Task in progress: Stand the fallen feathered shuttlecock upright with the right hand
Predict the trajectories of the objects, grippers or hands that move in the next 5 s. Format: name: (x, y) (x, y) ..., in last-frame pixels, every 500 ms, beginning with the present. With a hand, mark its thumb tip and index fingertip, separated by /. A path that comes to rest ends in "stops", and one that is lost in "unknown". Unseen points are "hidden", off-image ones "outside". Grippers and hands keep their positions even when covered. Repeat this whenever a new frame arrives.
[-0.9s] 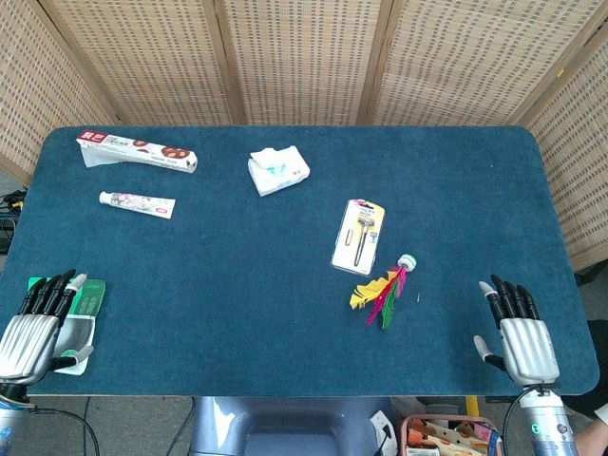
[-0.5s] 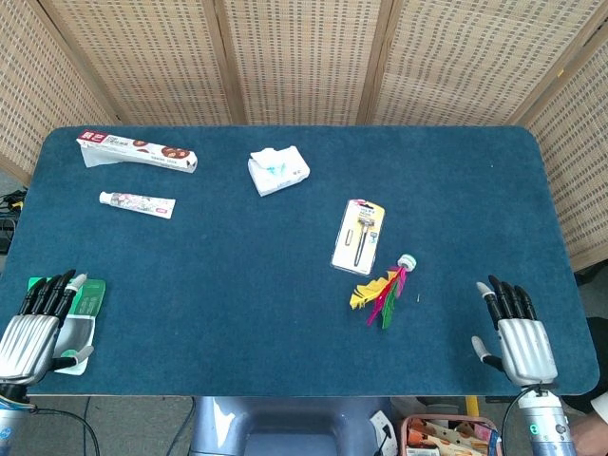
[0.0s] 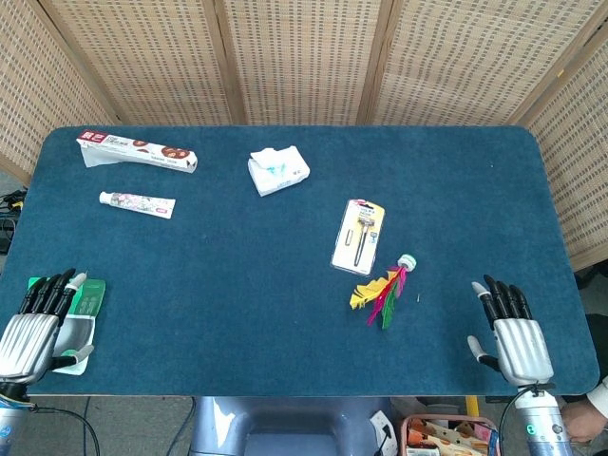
right robot hand: (470, 337)/(474, 283) (451, 333)/(451, 283) (386, 323)/(381, 288) (346, 315)/(338, 290) (348, 311)/(341, 286) (356, 306)/(350, 283) (361, 304)/(356, 286) (362, 304)/(359, 290) (360, 302)/(359, 290) (361, 301)/(361, 292) (362, 297)/(363, 292)

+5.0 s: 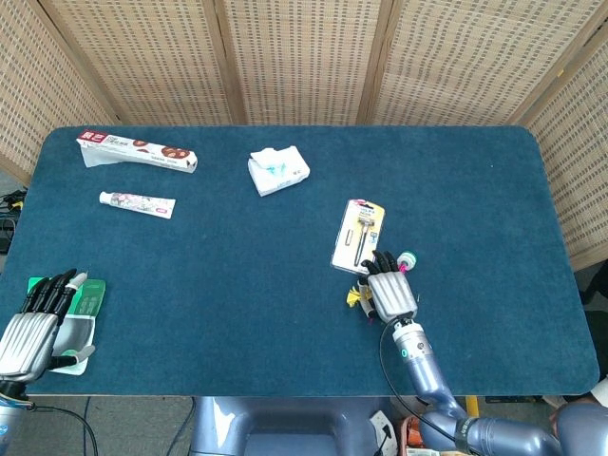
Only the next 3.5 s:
colourful feathered shuttlecock: (384, 286) (386, 285) (384, 274) (393, 268) (400, 266) stops
right robot hand: (362, 297)/(363, 292) (365, 296)/(366, 290) (384, 271)/(385, 260) (396, 259)/(398, 249) (401, 258)/(402, 249) (406, 258)/(410, 230) (430, 271)/(438, 217) (455, 293)/(465, 237)

